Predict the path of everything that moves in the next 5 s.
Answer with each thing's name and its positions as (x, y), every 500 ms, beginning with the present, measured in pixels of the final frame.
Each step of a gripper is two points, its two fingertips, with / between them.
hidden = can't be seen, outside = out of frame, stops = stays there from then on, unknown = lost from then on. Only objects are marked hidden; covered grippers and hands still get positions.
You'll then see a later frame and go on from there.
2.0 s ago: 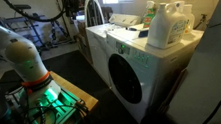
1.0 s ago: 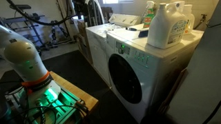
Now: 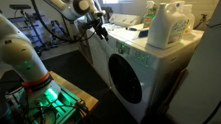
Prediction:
gripper: (107, 40)/(102, 39) (108, 40)/(103, 39) (112, 43)/(109, 43) (115, 46)/(114, 46) (117, 47)/(117, 47) (118, 48)/(118, 48) (119, 47)/(119, 47) (120, 47)/(120, 47) (121, 47)/(121, 47) (124, 55)/(124, 55) (120, 55)/(120, 55)

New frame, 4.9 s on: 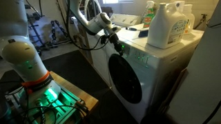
gripper: (122, 56)/(122, 56) (114, 52)/(114, 52) (111, 50)/(111, 50) (114, 51)/(114, 51) (117, 51)/(117, 51) (117, 52)/(117, 52) (118, 51)/(117, 51) (120, 49)/(115, 49) (119, 50)/(113, 49) (121, 51)/(116, 50) (122, 53)/(119, 52)

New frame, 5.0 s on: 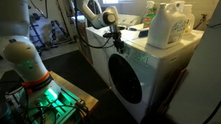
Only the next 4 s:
gripper: (122, 53)/(119, 52) (122, 53)/(119, 52) (122, 53)/(119, 51) (121, 54)/(119, 51) (121, 54)/(118, 51) (122, 54)/(118, 48) (123, 50)/(117, 46) (116, 43)/(110, 40) (108, 31)/(103, 29)

